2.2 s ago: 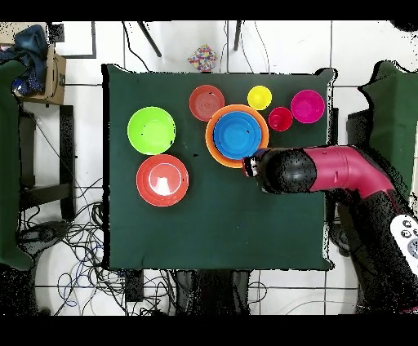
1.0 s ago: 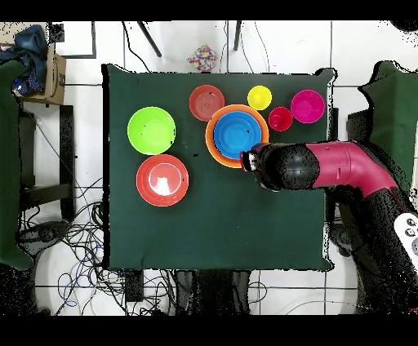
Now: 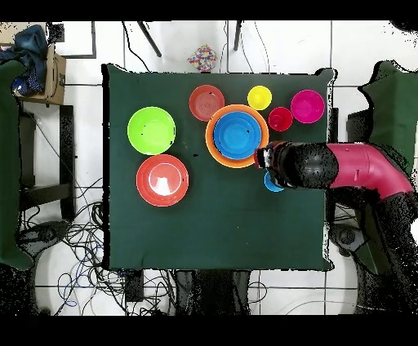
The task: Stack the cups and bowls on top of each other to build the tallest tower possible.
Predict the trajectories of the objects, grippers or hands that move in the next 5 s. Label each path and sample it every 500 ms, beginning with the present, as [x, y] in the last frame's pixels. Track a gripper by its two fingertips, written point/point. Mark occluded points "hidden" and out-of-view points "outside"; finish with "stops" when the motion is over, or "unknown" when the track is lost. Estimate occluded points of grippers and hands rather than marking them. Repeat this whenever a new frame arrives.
gripper: [262, 151]/[276, 149] [262, 150]/[276, 148] [262, 149]/[275, 147] [259, 150]/[272, 148] [259, 151]/[272, 149] [260, 152]/[273, 149] [257, 154]/[270, 151] [248, 155]/[261, 152] [247, 157]/[259, 153] [252, 161]/[265, 157] [255, 160]/[268, 157]

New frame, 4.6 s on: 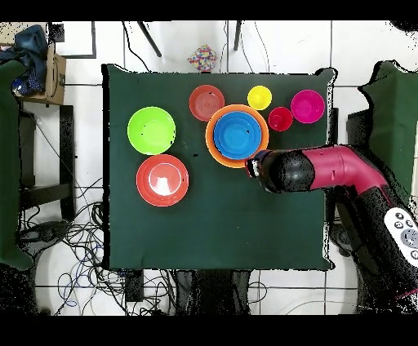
gripper: [253, 161]/[266, 158] [255, 160]/[268, 157] [254, 163]/[267, 159] [250, 169]/[263, 165] [251, 168]/[264, 164] [251, 167]/[263, 162] [251, 168]/[264, 163] [249, 175]/[261, 170] [251, 184]/[263, 180] [258, 192]/[270, 187] [262, 194]/[274, 190]

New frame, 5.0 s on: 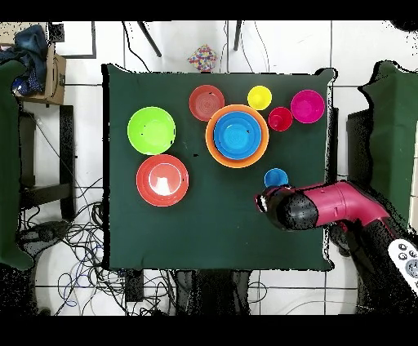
gripper: [262, 194]/[274, 190] [265, 194]/[277, 190] [265, 190]/[277, 186] [265, 182]/[278, 178] [264, 177]/[276, 174] [261, 176]/[273, 172] [256, 174]/[268, 170] stops

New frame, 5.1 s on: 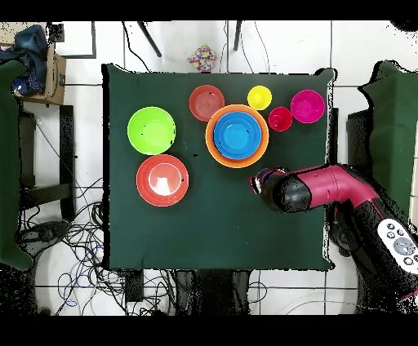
small blue cup: hidden hidden [277, 183] [277, 183] [277, 183] [272, 188] [276, 189] [280, 187] [290, 170] [296, 134] [293, 88]
gripper: [256, 176]/[267, 171] [259, 177]/[271, 173] [259, 183]/[271, 179] [258, 186]/[270, 182] [258, 190]/[269, 185] [258, 196]/[264, 193] [264, 193]/[265, 193] [271, 190]/[271, 190] [284, 178]/[284, 178] [297, 135]/[297, 135] [287, 93]/[287, 93]

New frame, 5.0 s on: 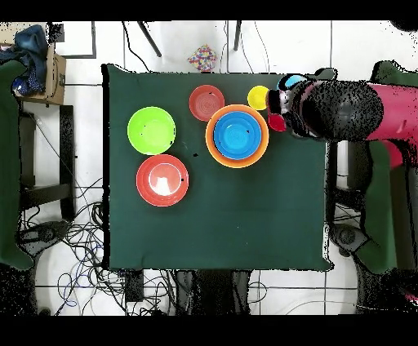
small blue cup: [293, 88] [286, 85] [285, 82] hidden hidden hidden hidden hidden hidden hidden hidden
gripper: [286, 92]/[286, 92] [281, 88]/[281, 88] [279, 84]/[279, 84] [258, 80]/[258, 80] [240, 89]/[240, 89] [230, 101]/[230, 101] [227, 106]/[227, 106] [226, 107]/[226, 107] [221, 121]/[221, 121] [221, 132]/[221, 132] [229, 146]/[229, 146]

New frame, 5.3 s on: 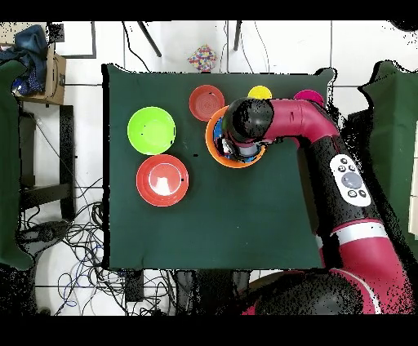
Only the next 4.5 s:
small blue cup: [248, 148] [255, 151] [262, 145] [269, 136] [268, 126] [262, 123] [258, 121] [256, 122] [251, 123] [248, 123]
gripper: [233, 152]/[233, 152] [240, 153]/[240, 153] [247, 147]/[247, 147] [254, 136]/[254, 136] [254, 125]/[254, 125] [245, 121]/[245, 121] [243, 121]/[243, 121] [241, 121]/[241, 121] [237, 123]/[237, 123] [234, 123]/[234, 123]

